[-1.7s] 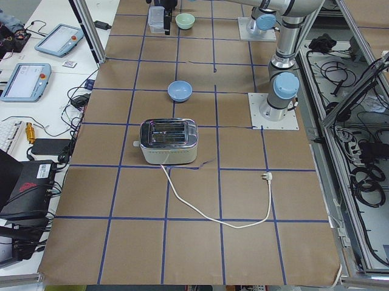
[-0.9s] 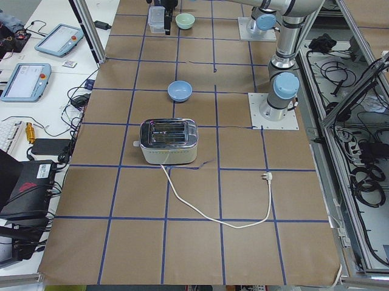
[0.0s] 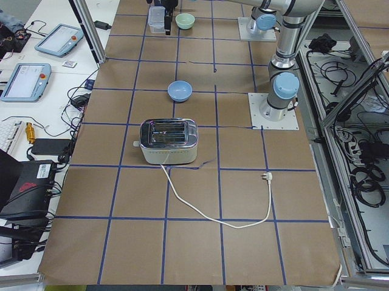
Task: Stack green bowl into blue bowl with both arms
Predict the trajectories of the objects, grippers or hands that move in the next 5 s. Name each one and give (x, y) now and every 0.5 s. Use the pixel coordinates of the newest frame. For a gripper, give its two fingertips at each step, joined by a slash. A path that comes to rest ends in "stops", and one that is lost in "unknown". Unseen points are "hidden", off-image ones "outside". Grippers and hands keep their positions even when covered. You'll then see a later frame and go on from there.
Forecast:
robot's left gripper: (169, 35)/(170, 23) (169, 35)/(170, 23) (169, 35)/(170, 23) (169, 36)/(170, 24) (171, 37)/(173, 25) (172, 38)/(173, 26) (174, 50)/(175, 38) (177, 77)/(178, 66) (182, 88)/(182, 77) (185, 89)/(185, 83) (182, 83)/(182, 82)
robot's right gripper: outside outside outside outside outside outside (184, 8)/(186, 1) (181, 20)/(183, 13) (181, 26)/(182, 18) (181, 30)/(182, 22) (181, 31)/(182, 25)

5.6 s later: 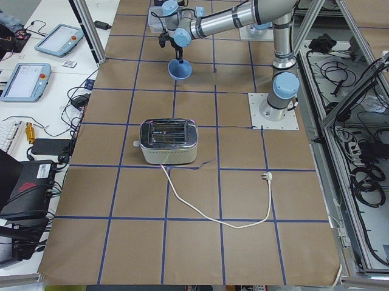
blue bowl: (180, 69) (177, 62) (175, 56) (177, 56) stops
green bowl: hidden hidden hidden hidden (176, 8) (176, 16) (176, 27) (176, 35) (177, 42) (178, 47) (178, 51)
robot's left gripper: (182, 62)/(182, 62) (181, 47)/(181, 47) (181, 51)/(181, 47) (175, 44)/(175, 34) (180, 36)/(180, 26) (185, 41)/(186, 30) (180, 44)/(181, 32) stops
robot's right gripper: (182, 26)/(182, 25) (181, 21)/(182, 21) (180, 18)/(180, 17) (179, 17)/(179, 16) (176, 14)/(176, 14) (174, 21)/(174, 20) (175, 35)/(175, 34) (176, 48)/(176, 48) (176, 52)/(176, 51) (179, 56)/(179, 55) (175, 58)/(175, 52)

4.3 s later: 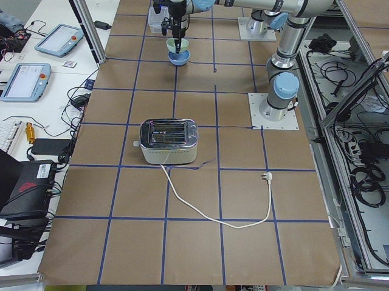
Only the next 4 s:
green bowl: (177, 45) (178, 49) (179, 53) stops
robot's right gripper: (178, 54)/(178, 54) (177, 57)/(178, 56) (170, 53)/(171, 44) (165, 39)/(166, 29) (167, 20)/(169, 12) (178, 2)/outside outside stops

